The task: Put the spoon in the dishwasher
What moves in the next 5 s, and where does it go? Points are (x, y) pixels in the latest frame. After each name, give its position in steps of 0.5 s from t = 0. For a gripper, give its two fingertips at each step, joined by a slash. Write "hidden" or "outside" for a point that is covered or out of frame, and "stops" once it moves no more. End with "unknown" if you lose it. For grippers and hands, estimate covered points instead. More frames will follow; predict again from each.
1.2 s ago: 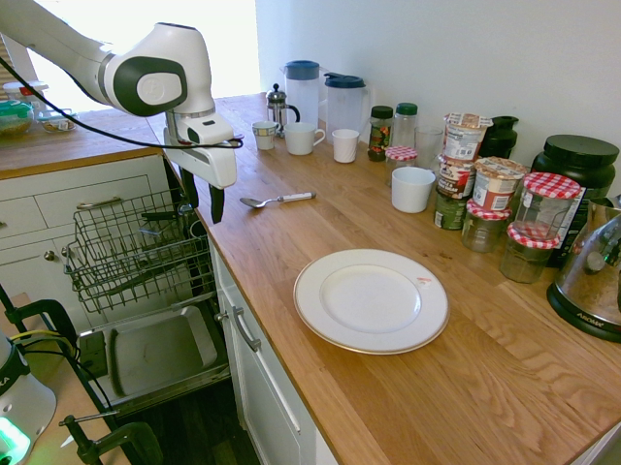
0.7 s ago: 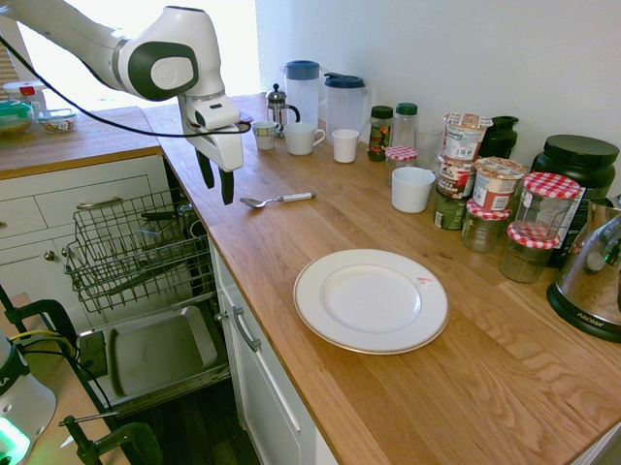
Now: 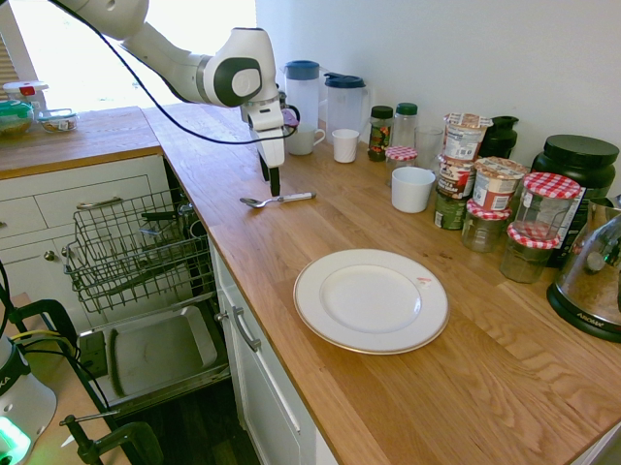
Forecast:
metal spoon with white handle: (278, 200) (278, 200) (278, 200) (278, 200) (271, 199) (259, 198) (229, 193) (182, 193) (151, 218) (127, 242) (128, 260)
gripper: (275, 193)/(268, 179) (283, 206)/(276, 192) (282, 206)/(276, 192) (282, 207)/(276, 196) (279, 204)/(276, 199) (274, 199)/(273, 198) (237, 195)/(237, 194) (171, 188)/(171, 187) (123, 222)/(122, 222) (130, 243)/(129, 242) (125, 262)/(124, 261)

